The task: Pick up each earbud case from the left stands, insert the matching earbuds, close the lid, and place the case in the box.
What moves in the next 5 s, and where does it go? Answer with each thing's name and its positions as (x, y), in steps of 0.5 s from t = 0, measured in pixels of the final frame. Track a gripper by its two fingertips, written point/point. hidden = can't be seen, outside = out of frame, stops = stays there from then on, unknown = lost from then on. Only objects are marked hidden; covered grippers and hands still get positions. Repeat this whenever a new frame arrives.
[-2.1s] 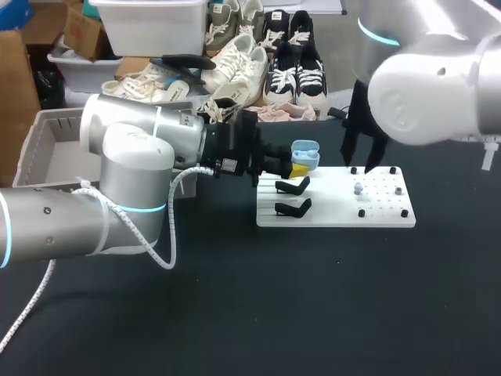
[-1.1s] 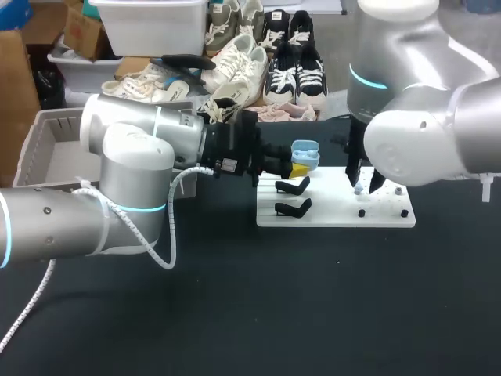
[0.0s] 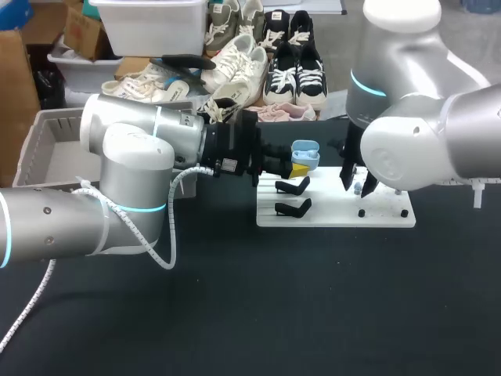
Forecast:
light blue earbud: (358, 188) (358, 188) (358, 188) (358, 188) (361, 178) (365, 167) (360, 146) (346, 137) (325, 147) (316, 147) (308, 147)
robot's right gripper: (352, 189)/(364, 194) (352, 188)/(364, 193) (353, 189)/(365, 194) (355, 190)/(363, 194) (356, 189)/(363, 192) (359, 175)/(367, 178) (360, 149)/(369, 149) (345, 137)/(353, 136) (318, 152)/(326, 149) (310, 152)/(317, 150) (305, 150)/(312, 148)

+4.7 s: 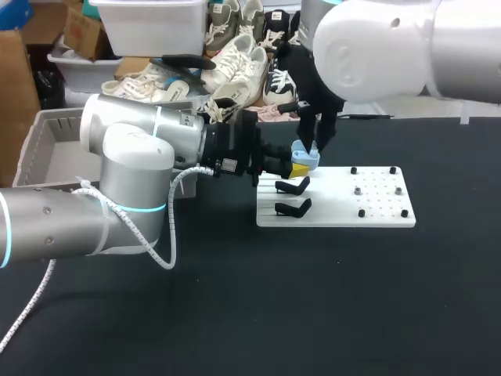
light blue earbud: (314, 146) (304, 147) stops
robot's right gripper: (309, 150)/(317, 148) (299, 150)/(307, 148) (301, 150)/(308, 148) (299, 150)/(307, 148) (297, 150)/(304, 148) (298, 153)/(305, 151) (302, 153)/(309, 151) (303, 152)/(311, 151) (302, 150)/(309, 148) (300, 151)/(307, 149) (299, 154)/(307, 152)

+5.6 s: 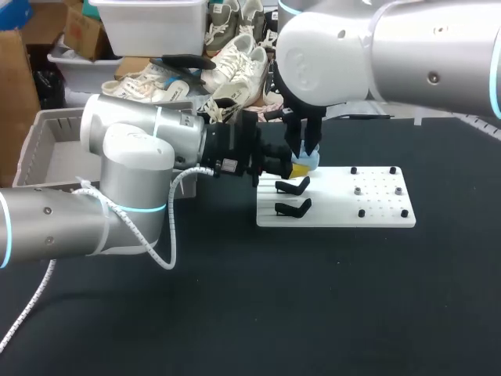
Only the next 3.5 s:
light blue earbud case: (305, 155) (305, 155) (305, 155) (305, 155) (306, 156) (299, 152) (254, 129) (184, 124)
robot's left gripper: (306, 160)/(307, 169) (306, 160)/(307, 169) (306, 160)/(307, 169) (306, 160)/(307, 169) (306, 160)/(307, 169) (305, 159)/(306, 169) (253, 124)/(256, 134) (172, 127)/(177, 136)
robot's right gripper: (299, 154)/(306, 152) (297, 154)/(308, 151) (305, 125)/(319, 123) (305, 139)/(319, 138) (308, 140)/(322, 139) (329, 112)/(346, 114) (356, 168)/(373, 172) (380, 184)/(397, 191)

